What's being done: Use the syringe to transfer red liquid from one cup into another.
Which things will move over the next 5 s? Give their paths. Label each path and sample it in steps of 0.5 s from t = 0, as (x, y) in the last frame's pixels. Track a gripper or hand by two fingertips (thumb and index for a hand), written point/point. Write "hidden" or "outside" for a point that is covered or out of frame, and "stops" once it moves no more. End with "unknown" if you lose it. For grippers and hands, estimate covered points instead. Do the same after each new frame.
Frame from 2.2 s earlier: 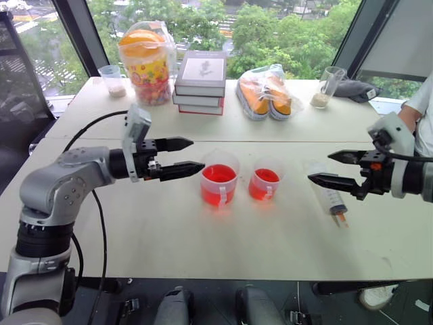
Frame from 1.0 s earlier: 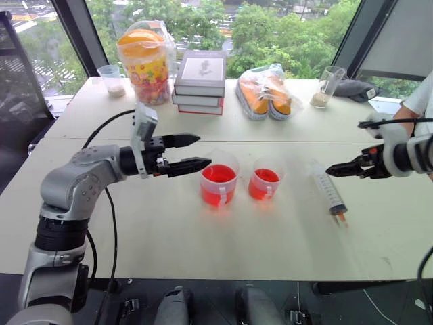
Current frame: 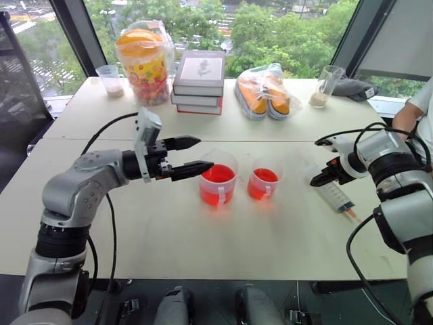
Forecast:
clear plastic syringe: (330, 190) (294, 119) (244, 97) (230, 146) (227, 156) (228, 156) (228, 152) (227, 150) (226, 147) (226, 138) (231, 126)
left gripper: (202, 140)/(214, 164) (196, 132)/(208, 154) (197, 123)/(208, 146) (211, 122)/(219, 147) (230, 130)/(235, 148) (237, 130)/(242, 139) (235, 124)/(240, 128) (235, 117)/(240, 122) (234, 112)/(238, 118) (220, 115)/(226, 127) (203, 116)/(212, 136)
right gripper: (310, 184)/(315, 178) (276, 113)/(290, 107) (230, 90)/(253, 83) (219, 142)/(237, 132) (215, 154)/(233, 144) (215, 155)/(234, 145) (215, 153)/(234, 142) (214, 152)/(233, 141) (214, 151)/(232, 141) (212, 144)/(231, 132) (217, 130)/(237, 120)
hand on the left: outside outside outside outside outside outside outside outside outside (334, 75)/(329, 71) (324, 72)/(318, 68)

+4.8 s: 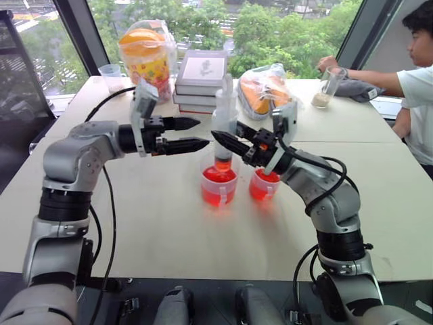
clear plastic syringe: (225, 127) (245, 128) (270, 130) (273, 134) (274, 133) (277, 128) (272, 133) (271, 137) (275, 132) (287, 136) (304, 158)
left gripper: (201, 122)/(210, 142) (222, 105)/(231, 127) (254, 87)/(262, 111) (286, 80)/(293, 107) (287, 85)/(294, 112) (282, 89)/(290, 114) (284, 94)/(289, 100) (281, 102)/(286, 107) (278, 97)/(284, 108) (264, 94)/(273, 113) (241, 107)/(252, 127)
right gripper: (211, 131)/(231, 120) (232, 131)/(252, 121) (256, 132)/(277, 123) (259, 136)/(280, 127) (260, 134)/(281, 126) (261, 130)/(283, 121) (257, 133)/(278, 125) (256, 137)/(277, 127) (261, 129)/(282, 118) (272, 131)/(293, 121) (289, 151)/(303, 143)
hand on the left: (323, 72)/(317, 68) (325, 72)/(320, 69) (326, 72)/(322, 69) (338, 71)/(333, 68) outside outside outside outside outside outside outside

